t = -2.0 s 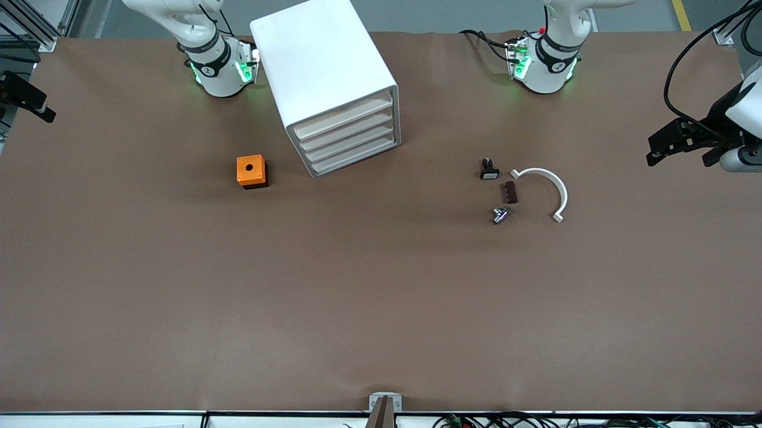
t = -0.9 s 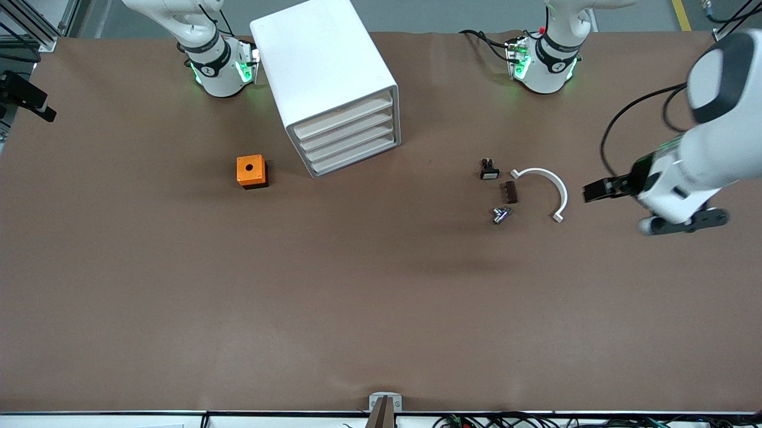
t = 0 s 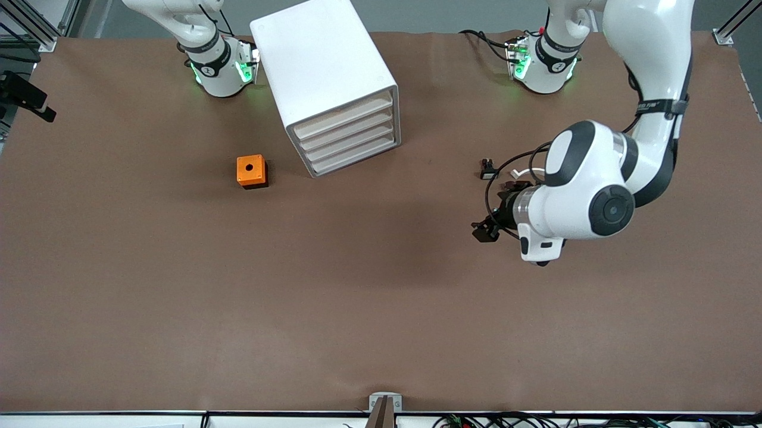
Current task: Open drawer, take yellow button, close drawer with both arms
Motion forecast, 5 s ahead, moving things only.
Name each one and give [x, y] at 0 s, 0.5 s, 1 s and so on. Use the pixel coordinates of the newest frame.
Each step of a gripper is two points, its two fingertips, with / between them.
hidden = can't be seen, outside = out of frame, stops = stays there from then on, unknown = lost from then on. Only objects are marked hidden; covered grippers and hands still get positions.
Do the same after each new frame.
white top drawer: [327, 78] [327, 78] [327, 78] [327, 78] [327, 78] [327, 78] [327, 78] [331, 87] [338, 105] [341, 113] [344, 121]
yellow push button: hidden hidden hidden hidden hidden hidden hidden hidden [350, 116] [354, 124] [358, 132]
robot's left gripper: [476, 226]/[500, 198] [445, 217]/[453, 182] [413, 179]/[415, 148] [393, 155]/[392, 127] [377, 125]/[376, 108] [373, 106]/[373, 94] [371, 100]/[371, 98] [372, 103]/[372, 101] [383, 123]/[383, 121] [390, 135]/[390, 132] [389, 149]/[392, 132]
robot's right gripper: [5, 115]/[52, 118] [5, 115]/[52, 118] [5, 115]/[52, 118] [4, 114]/[51, 118] [3, 115]/[51, 119] [2, 116]/[50, 120] [6, 115]/[54, 119] [19, 127]/[65, 131] [43, 160]/[86, 164] [46, 165]/[89, 169] [101, 164]/[139, 175]

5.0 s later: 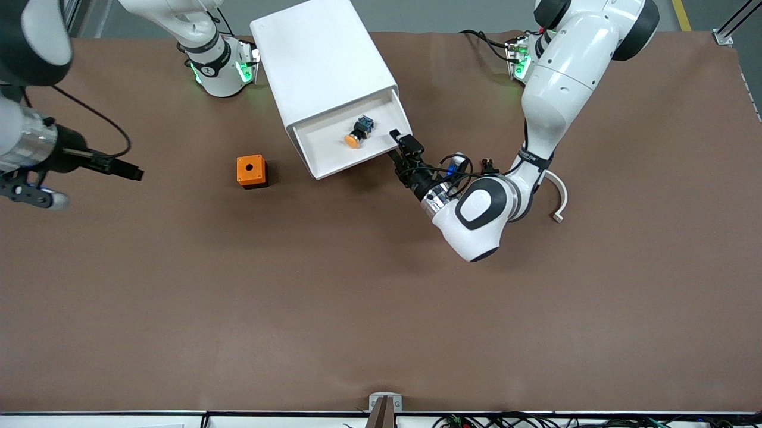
robot's left gripper: [389, 149]/[392, 132] [400, 173]/[414, 144] [420, 198]/[442, 171] [423, 229]/[449, 206] [421, 254]/[449, 234] [417, 269]/[445, 250] stops
robot's right gripper: [103, 163]/[140, 175] [181, 147]/[216, 167] [257, 125]/[287, 150] [309, 101]/[338, 127] [342, 110]/[370, 134] [353, 122]/[383, 143] [356, 122]/[388, 139] [359, 113]/[391, 129] [352, 119]/[384, 136] [352, 128]/[383, 145] [351, 130]/[383, 147]

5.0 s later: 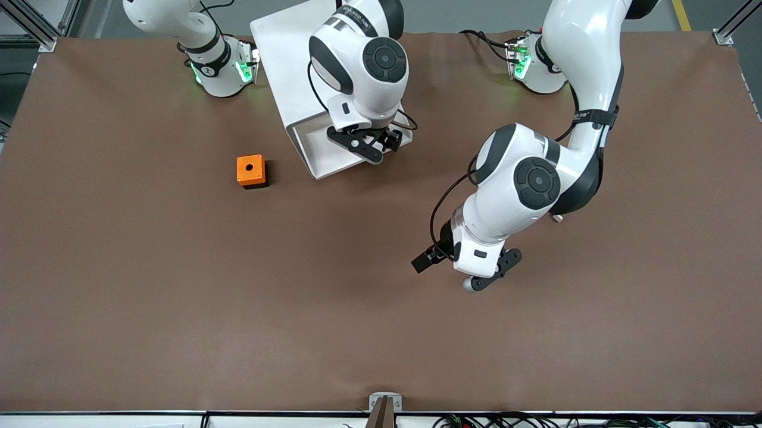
yellow push button: hidden hidden hidden hidden hidden hidden hidden [348, 149] [289, 172] [207, 205] [134, 229]
robot's left gripper: [417, 267]/[447, 247] [417, 267]/[447, 247] [419, 267]/[448, 248] [419, 267]/[448, 248] [419, 267]/[448, 248] [417, 266]/[447, 247] [417, 266]/[447, 246] [406, 258]/[437, 240] [387, 246]/[421, 231] [365, 221]/[400, 210] [357, 198]/[390, 188]
robot's right gripper: [351, 130]/[383, 147] [350, 129]/[382, 146] [350, 129]/[381, 146] [351, 130]/[382, 147] [355, 134]/[381, 147] [363, 137]/[376, 144] [359, 140]/[370, 146] [342, 146]/[353, 153] [284, 171]/[297, 177] [181, 210]/[194, 215] [122, 233]/[135, 236]

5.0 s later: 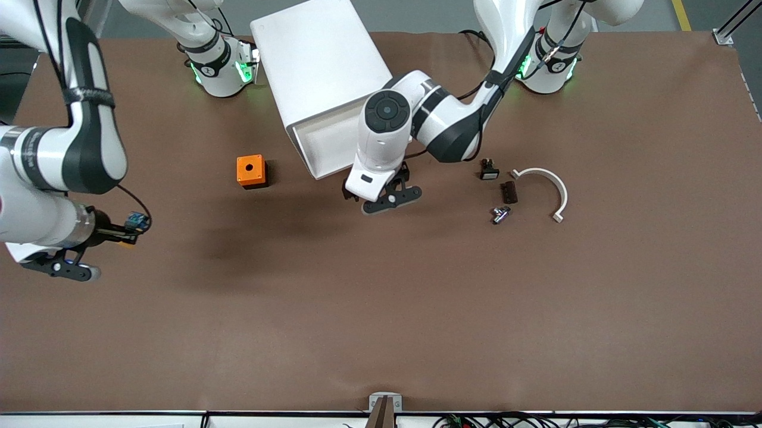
white top drawer: [344, 121] [344, 121] [332, 89] [330, 84] stops
yellow push button: [132, 229] [87, 233] [94, 245] [95, 251] [96, 256] stops
robot's left gripper: [357, 198]/[390, 188] [349, 174]/[382, 164] [338, 157]/[370, 146] [331, 146]/[362, 134] [326, 140]/[355, 126] [326, 138]/[356, 124] [332, 148]/[361, 132] [379, 197]/[411, 179] [489, 188]/[529, 178] [578, 166]/[623, 164] [613, 162]/[658, 164]
robot's right gripper: [121, 233]/[134, 237] [75, 238]/[87, 240] [82, 248]/[93, 250] [82, 254]/[93, 255] [79, 260]/[91, 262] [82, 262]/[97, 264] [73, 255]/[106, 259] [71, 242]/[107, 247] [66, 209]/[107, 215] [57, 192]/[101, 197] [58, 190]/[103, 194]

